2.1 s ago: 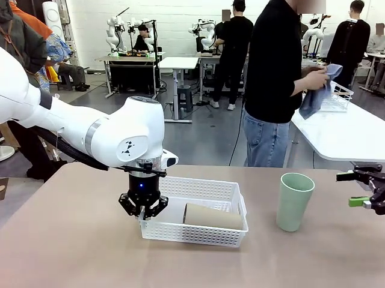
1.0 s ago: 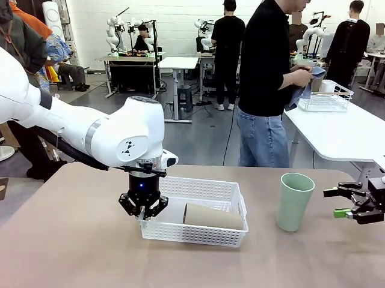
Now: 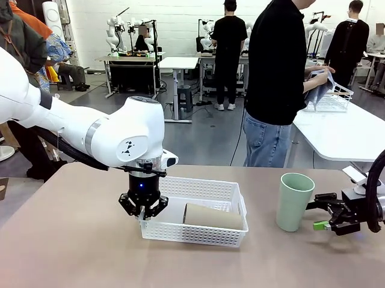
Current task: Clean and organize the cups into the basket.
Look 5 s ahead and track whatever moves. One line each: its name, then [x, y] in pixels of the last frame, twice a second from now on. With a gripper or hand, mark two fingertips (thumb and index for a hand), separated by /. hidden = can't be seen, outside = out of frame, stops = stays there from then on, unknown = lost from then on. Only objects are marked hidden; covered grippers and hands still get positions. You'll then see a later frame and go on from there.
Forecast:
green cup: [295, 202] [293, 202] [291, 202] [290, 202] [289, 203] [293, 198] [305, 182] [311, 167] [297, 165] [249, 170] [223, 183]
blue towel: [319, 88] [315, 90] [314, 92] [317, 92] [322, 82] [321, 79] [321, 81] [321, 84] [321, 85] hidden [328, 93]
hand on the left: [326, 68]/[334, 71] [317, 67]/[324, 70] [316, 67]/[322, 70] [318, 66]/[324, 69] [313, 64]/[319, 66] [310, 66]/[316, 69] [309, 67]/[316, 70] outside outside outside outside
hand on the right: [327, 71]/[328, 77] [320, 69]/[322, 75] [320, 69]/[321, 75] [323, 67]/[324, 73] [320, 60]/[324, 70] [319, 63]/[327, 76] [318, 66]/[331, 78] [321, 66]/[331, 81] [324, 68]/[331, 83] outside outside
robot's right gripper: [303, 208]/[313, 226] [298, 210]/[308, 228] [286, 208]/[295, 225] [278, 206]/[287, 223] [273, 211]/[278, 221] [274, 207]/[283, 223] [288, 182]/[298, 201] [290, 178]/[300, 196] [281, 174]/[290, 195] [241, 180]/[249, 198] [227, 195]/[233, 209]

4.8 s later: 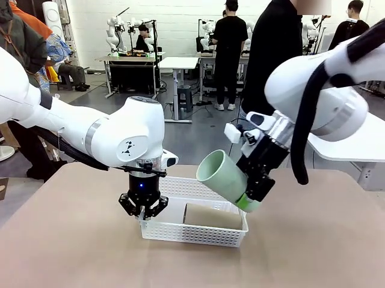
green cup: [227, 181] [219, 185] [217, 187] [215, 189] [210, 195] [209, 199] [203, 195] [201, 193] [207, 195] [209, 198] [209, 201]
blue towel: hidden [326, 94] [318, 98] [308, 101] [305, 102] [308, 103] [311, 100] [313, 97] [316, 93] hidden hidden
robot's right gripper: [231, 191]/[237, 207] [224, 194]/[229, 207] [223, 195]/[227, 207] [219, 198]/[224, 210] [217, 199]/[224, 213] [219, 200]/[226, 214] [215, 198]/[222, 212] [212, 194]/[221, 210] [219, 194]/[227, 210] [222, 191]/[230, 209] [221, 188]/[229, 207]

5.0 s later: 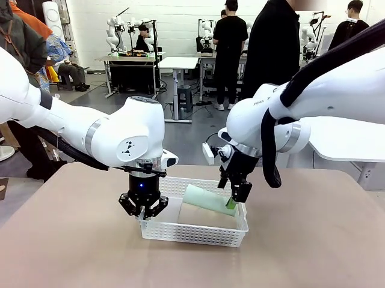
brown cup: hidden [309, 73] [313, 73] [315, 79] [314, 130] [303, 196] [301, 206] stops
blue towel: hidden [309, 93] [313, 92] [311, 95] [311, 95] [311, 96] [312, 96] [306, 93] [301, 91] [297, 89] [307, 92]
hand on the left: outside outside [318, 62]/[325, 65] [317, 67]/[325, 70] [314, 69]/[321, 73] [317, 71]/[322, 75] [316, 71]/[322, 75] [310, 69]/[316, 72] [304, 67]/[310, 70] [300, 65]/[306, 68] [310, 66]/[316, 69]
hand on the right: outside [322, 61]/[332, 69] [330, 64]/[332, 72] [334, 69]/[335, 77] [328, 115]/[330, 126] [312, 165]/[303, 179] [308, 168]/[296, 174] [307, 134]/[300, 140] [306, 100]/[305, 105] [306, 73]/[310, 78] [321, 74]/[322, 80]
robot's right gripper: [221, 188]/[229, 207] [262, 172]/[271, 196] [332, 161]/[347, 192] [375, 172]/outside [363, 182]/[379, 206] [367, 182]/[383, 206] [366, 182]/[382, 206] [365, 183]/[381, 207] [335, 216]/[347, 239] [321, 214]/[332, 236] [309, 211]/[319, 231]

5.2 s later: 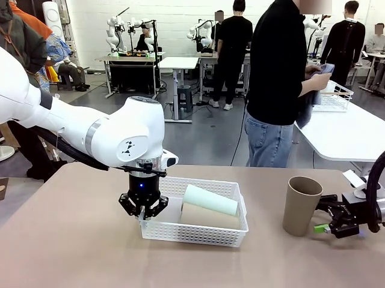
brown cup: [301, 206] [301, 206] [300, 205] [300, 204] [300, 202] [310, 169] [313, 159] [305, 157] [264, 151] [231, 167] [224, 184]
blue towel: [313, 94] [322, 101] [329, 97] [338, 102] [346, 109] [339, 124] [340, 127] [341, 127] [345, 129] [347, 131] [347, 131]
hand on the left: [316, 67]/[322, 70] [327, 64]/[332, 67] [329, 69]/[336, 65] [326, 75]/[332, 74] [322, 83]/[327, 86] outside [324, 111]/[330, 114] [324, 112]/[330, 115] outside outside outside
hand on the right: [330, 74]/[329, 80] [340, 66]/[344, 71] [355, 72]/[360, 77] [359, 82]/[362, 90] [354, 100]/[355, 111] [358, 122]/[366, 123] [356, 126]/[366, 127] [354, 127]/[365, 128] outside [339, 128]/[351, 127] [348, 131]/[360, 128]
robot's right gripper: [305, 210]/[314, 230] [300, 208]/[309, 226] [291, 209]/[300, 227] [281, 214]/[288, 226] [285, 210]/[293, 225] [294, 182]/[300, 197] [297, 169]/[302, 182] [296, 170]/[301, 184] [248, 162]/[253, 179] [240, 179]/[246, 194] [233, 193]/[241, 206]

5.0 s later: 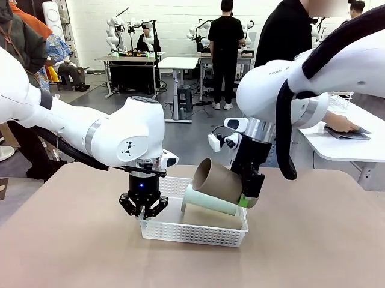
brown cup: [224, 184] [218, 191] [215, 194] stops
hand on the right: [348, 131]/[360, 128] [337, 134]/[344, 131] [290, 145]/[290, 151] [290, 146]/[289, 153] [292, 148]/[290, 155] [297, 158]/[294, 165] [300, 159]/[295, 166] [300, 157]/[295, 164] [300, 156]/[294, 163] stops
robot's right gripper: [233, 193]/[241, 206] [226, 200]/[233, 213] [223, 203]/[230, 216] [223, 201]/[231, 215] [223, 195]/[232, 210] [255, 156]/[263, 174] [299, 160]/[314, 183] [306, 159]/[320, 181] stops

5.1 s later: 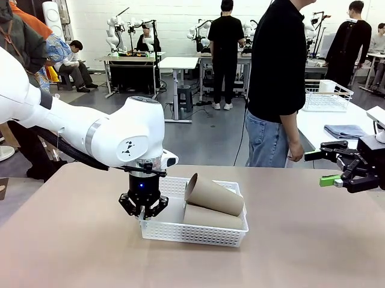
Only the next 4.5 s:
white plastic basket: [193, 212] [193, 212] [185, 206] [182, 204] [182, 204] [183, 204] [183, 204] [170, 203] [149, 202] [106, 196]
green cup: [210, 202] [210, 202] [202, 196] [198, 193] [198, 194] [199, 194] [199, 194] hidden hidden hidden
brown cup: [212, 219] [212, 219] [203, 214] [199, 212] [200, 212] [200, 212] [200, 212] [187, 211] [165, 211] [122, 208]
brown cup: [214, 196] [214, 196] [206, 191] [202, 189] [202, 189] [203, 189] [203, 189] [191, 189] [171, 188] [131, 184]
robot's left gripper: [145, 226]/[144, 226] [145, 226]/[144, 226] [132, 217]/[131, 216] [134, 218]/[133, 218] [134, 218]/[133, 218] [135, 218]/[133, 218] [135, 218]/[133, 218] [135, 218]/[133, 218] [99, 213]/[98, 213] [53, 205]/[51, 204]
robot's right gripper: [306, 159]/[320, 182] [306, 159]/[320, 181] [330, 173]/[331, 174] [363, 197]/[358, 177] outside outside stops

